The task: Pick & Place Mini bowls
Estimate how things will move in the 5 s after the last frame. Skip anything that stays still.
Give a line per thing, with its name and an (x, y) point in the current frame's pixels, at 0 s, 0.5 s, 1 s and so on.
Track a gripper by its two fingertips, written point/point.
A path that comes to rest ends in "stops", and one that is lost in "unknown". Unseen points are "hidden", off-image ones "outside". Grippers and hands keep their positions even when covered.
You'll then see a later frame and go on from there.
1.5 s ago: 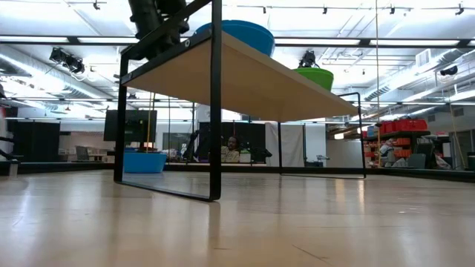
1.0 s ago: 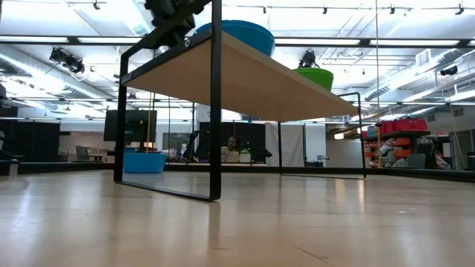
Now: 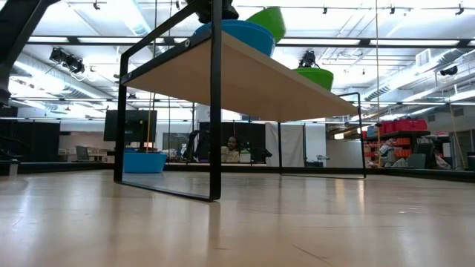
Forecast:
green mini bowl: (261, 28) (272, 20) (282, 12) (289, 7) (293, 4) (297, 2) (306, 4) (314, 17) (313, 28) (301, 36) (297, 42)
robot's left gripper: (239, 41)/(239, 41) (260, 25)/(260, 25) (264, 28)/(264, 28) (267, 23)/(267, 23) (271, 1)/(271, 1) (275, 5)/(275, 5) (284, 19)/(284, 19) (291, 37)/(291, 37) (291, 46)/(291, 46) (277, 45)/(277, 45) (259, 68)/(259, 68)

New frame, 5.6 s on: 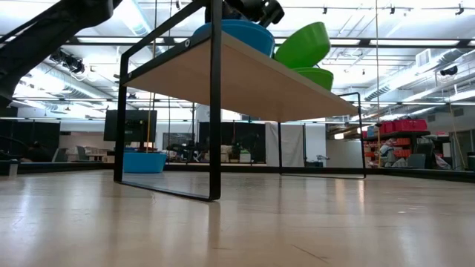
green mini bowl: (302, 47) (300, 60) (300, 63) (302, 69) (305, 76) stops
robot's left gripper: (277, 59)/(277, 59) (271, 68)/(271, 68) (268, 71)/(268, 71) (272, 69)/(275, 67) (272, 69)/(275, 66) (268, 73)/(278, 64) (266, 69)/(278, 58) (271, 47)/(280, 34) (285, 28)/(288, 19) (287, 25)/(287, 25) (295, 11)/(295, 11)

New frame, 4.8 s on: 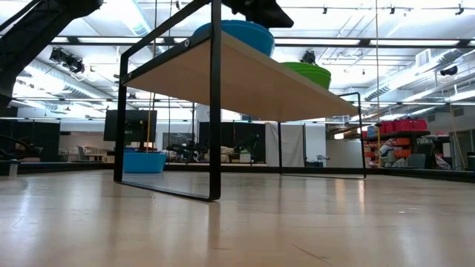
robot's left gripper: (290, 21)/(290, 21) (299, 13)/(299, 13) (289, 15)/(289, 15) (287, 32)/(287, 32) (287, 54)/(287, 54) (280, 66)/(280, 66) (276, 72)/(276, 72) (275, 66)/(275, 66) (251, 44)/(251, 44) (232, 52)/(232, 52) (200, 76)/(201, 76)

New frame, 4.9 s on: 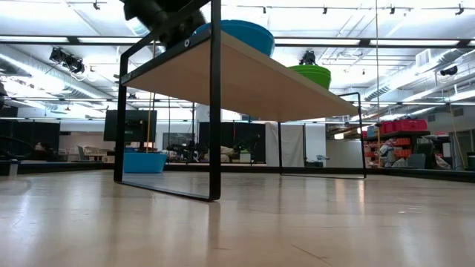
blue mini bowl: (142, 162) (142, 162) (142, 162) (142, 162) (142, 162) (142, 162) (142, 162) (141, 162) (138, 162) (135, 151) (153, 119)
robot's left gripper: (208, 71)/(208, 70) (172, 95)/(173, 93) (140, 112)/(142, 109) (135, 121)/(135, 119) (139, 138)/(138, 138) (143, 150)/(142, 152) (142, 156)/(141, 157) (141, 156)/(141, 156) (140, 156)/(140, 156) (135, 144)/(135, 144) (155, 110)/(155, 110)

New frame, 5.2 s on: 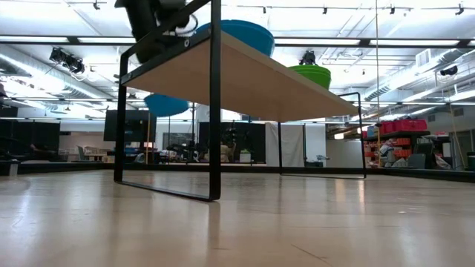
blue mini bowl: (166, 102) hidden hidden (212, 12) hidden (227, 6) (228, 13) (228, 17) (228, 21) (230, 28) (232, 30)
robot's left gripper: (168, 93)/(168, 93) (187, 57)/(187, 57) (194, 24)/(194, 24) outside outside outside (197, 19)/(197, 19) (193, 15)/(193, 15) (194, 16)/(193, 16) (203, 15)/(193, 16) (207, 16)/(187, 18)

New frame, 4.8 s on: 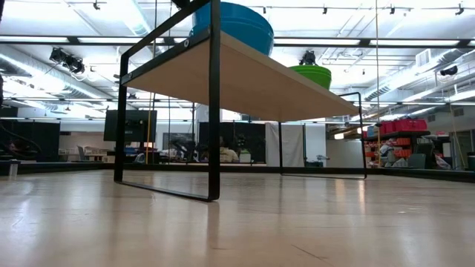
robot's left gripper: (209, 13)/(193, 14) (207, 0)/outside outside outside outside (209, 9)/(209, 9) (197, 22)/(197, 22) (197, 9)/(197, 9) outside outside outside

